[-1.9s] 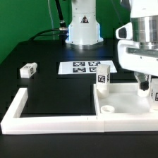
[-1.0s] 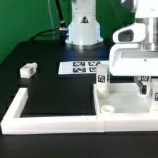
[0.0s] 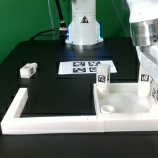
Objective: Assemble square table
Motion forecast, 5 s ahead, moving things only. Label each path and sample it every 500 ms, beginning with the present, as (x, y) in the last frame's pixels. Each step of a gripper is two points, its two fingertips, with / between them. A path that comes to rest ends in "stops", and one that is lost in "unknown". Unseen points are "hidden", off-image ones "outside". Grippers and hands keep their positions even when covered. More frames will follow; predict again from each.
gripper: outside outside (156, 94)/outside (148, 97)/outside (148, 97)/outside (154, 94)/outside (156, 94)/outside outside/(157, 102) (157, 92)/outside (147, 94)/outside (142, 95)/outside

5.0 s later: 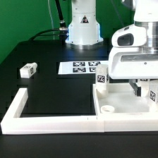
white square tabletop: (128, 103) (128, 103) (128, 103) (128, 102) (128, 100) (128, 98) (128, 102) stops
gripper: (142, 95)/outside (148, 96)/outside (152, 94)/outside (152, 92)/outside (154, 91)/(156, 97) (156, 90)/(155, 96) (138, 78)/(138, 89) (124, 73)/(125, 83) (98, 67)/(103, 73) (76, 62)/(89, 65) (55, 66)/(74, 67)

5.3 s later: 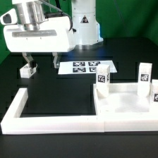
white table leg with tags: (28, 70) (28, 70) (28, 70) (28, 70) (28, 70) (29, 70) (29, 70) (29, 70) (34, 54) (44, 54) (50, 46)
gripper: (35, 67)/(54, 68) (38, 66)/(57, 66) (23, 63)/(42, 63) (19, 67)/(37, 65) (18, 68)/(35, 66) (20, 71)/(35, 70) (24, 71)/(31, 70) (24, 70)/(32, 70) (28, 56)/(36, 55) (39, 53)/(49, 52) (45, 43)/(56, 42)

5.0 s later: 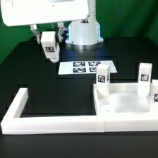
white table leg with tags: (50, 46) (86, 61) (89, 70) (98, 75) (109, 81) (109, 89) (108, 92) (107, 95) stops
gripper: (45, 43)/(56, 42) (78, 52)/(91, 53) (86, 63)/(99, 63) (94, 68)/(107, 68) (103, 74)/(116, 74) (103, 82)/(116, 83) (102, 87)/(115, 87) (101, 88)/(114, 88) (94, 89)/(122, 89) (93, 89)/(122, 90) (93, 87)/(122, 86)

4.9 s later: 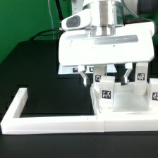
white table leg with tags: (107, 95) (107, 95) (104, 93) (105, 93) (108, 94) (111, 94) (110, 94) (110, 94) (108, 94) (108, 94) (109, 95)
gripper: (90, 84)/(120, 83) (98, 94)/(127, 92) (94, 95)/(112, 95) (98, 94)/(108, 96) (101, 94)/(103, 98) (102, 92)/(103, 100) (106, 86)/(124, 92) (103, 89)/(126, 92) (109, 90)/(118, 93) (114, 90)/(115, 96) (112, 89)/(120, 98)

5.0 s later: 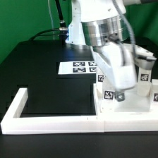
gripper: (112, 89)/(120, 98) (106, 89)/(127, 96) (97, 91)/(125, 93) (105, 91)/(116, 94) (109, 92)/(109, 97) (104, 89)/(117, 97) (97, 91)/(121, 95) (98, 94)/(119, 95) (100, 93)/(108, 96) (102, 92)/(103, 97) (104, 90)/(117, 98)

